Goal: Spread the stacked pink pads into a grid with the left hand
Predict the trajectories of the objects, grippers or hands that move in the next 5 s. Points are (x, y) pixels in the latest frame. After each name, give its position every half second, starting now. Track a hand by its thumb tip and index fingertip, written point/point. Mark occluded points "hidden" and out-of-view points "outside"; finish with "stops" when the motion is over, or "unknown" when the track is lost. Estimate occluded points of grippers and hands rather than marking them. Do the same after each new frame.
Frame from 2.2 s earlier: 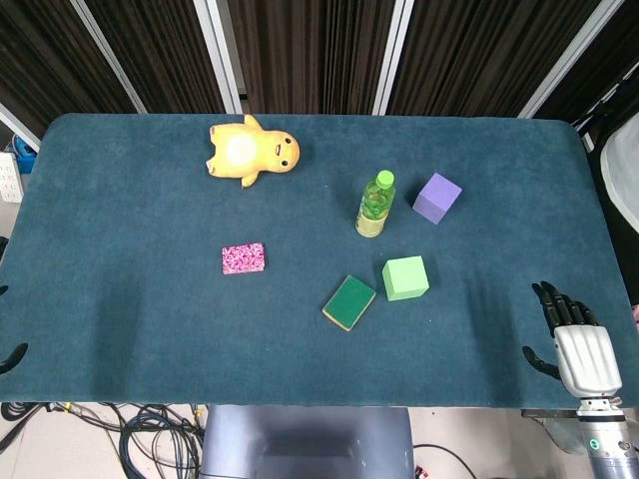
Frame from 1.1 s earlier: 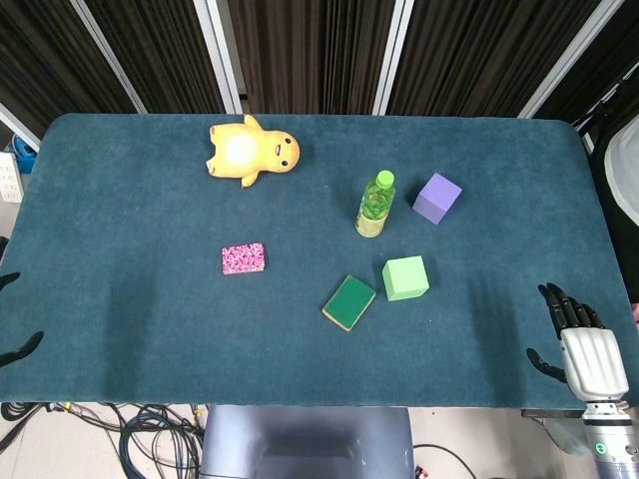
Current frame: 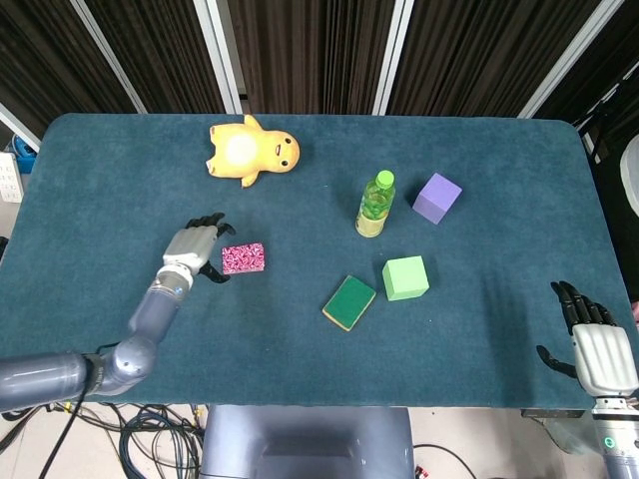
pink patterned pad: (243, 257) (243, 257) (243, 257) (243, 257) (243, 257) (243, 257) (243, 257) (244, 255) (245, 253) (255, 260) (280, 270)
left robot hand: (228, 278)/(235, 233) (233, 276)/(238, 237) (238, 277)/(243, 240) (242, 275)/(246, 243) (242, 275)/(246, 243) (242, 275)/(245, 243) (241, 274)/(245, 243) (242, 272)/(246, 241) (244, 270)/(248, 239) (253, 278)/(258, 245) (277, 288)/(283, 254)

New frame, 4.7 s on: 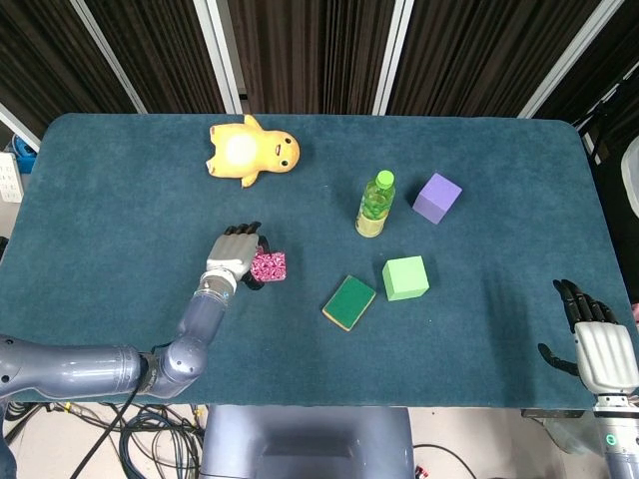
pink patterned pad: (265, 266) (290, 272) (297, 277) stops
left robot hand: (262, 284)/(268, 251) (287, 291)/(293, 256) (293, 296)/(301, 261) (294, 299)/(303, 265) (293, 300)/(303, 266) (293, 300)/(303, 266) (291, 299)/(303, 260) (288, 292)/(301, 250) (262, 280)/(271, 238) (240, 275)/(245, 236) (243, 278)/(247, 241)

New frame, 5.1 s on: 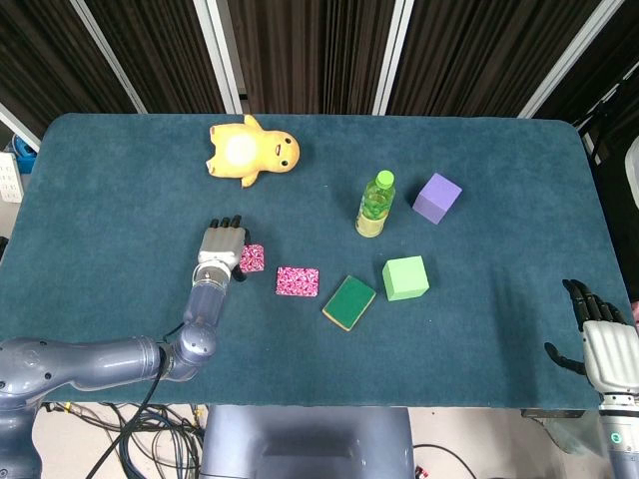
pink patterned pad: (243, 258) (243, 258) (243, 258) (243, 258) (243, 257) (245, 253) (250, 245) (265, 238) (286, 237) (297, 240) (299, 242)
left robot hand: (244, 278)/(249, 242) (243, 277)/(248, 244) (243, 276)/(247, 244) (243, 276)/(247, 244) (243, 275)/(248, 243) (245, 271)/(249, 239) (250, 263)/(254, 231) (265, 256)/(270, 224) (286, 254)/(292, 223) (297, 257)/(303, 226) (298, 260)/(305, 229)
right robot hand: (546, 344)/(563, 280) (546, 344)/(563, 280) (546, 344)/(563, 280) (546, 344)/(563, 280) (546, 344)/(563, 280) (547, 344)/(563, 280) (548, 344)/(567, 280) (553, 342)/(574, 279) (561, 341)/(585, 278) stops

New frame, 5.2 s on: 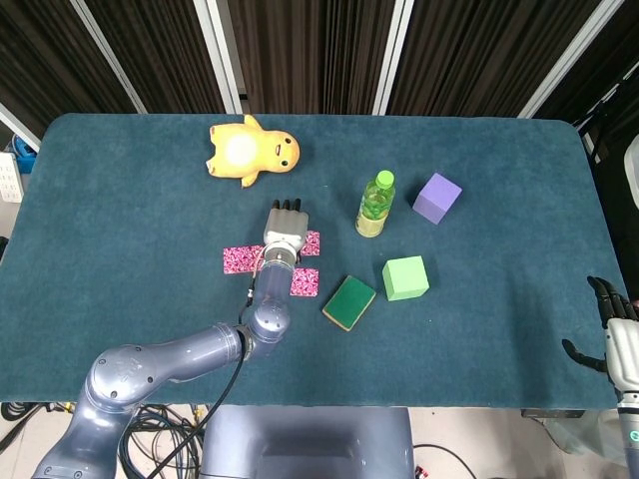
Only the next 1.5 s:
left robot hand: (298, 260)/(305, 230) (301, 255)/(309, 215) (269, 233)/(285, 180) (135, 262)/(148, 201)

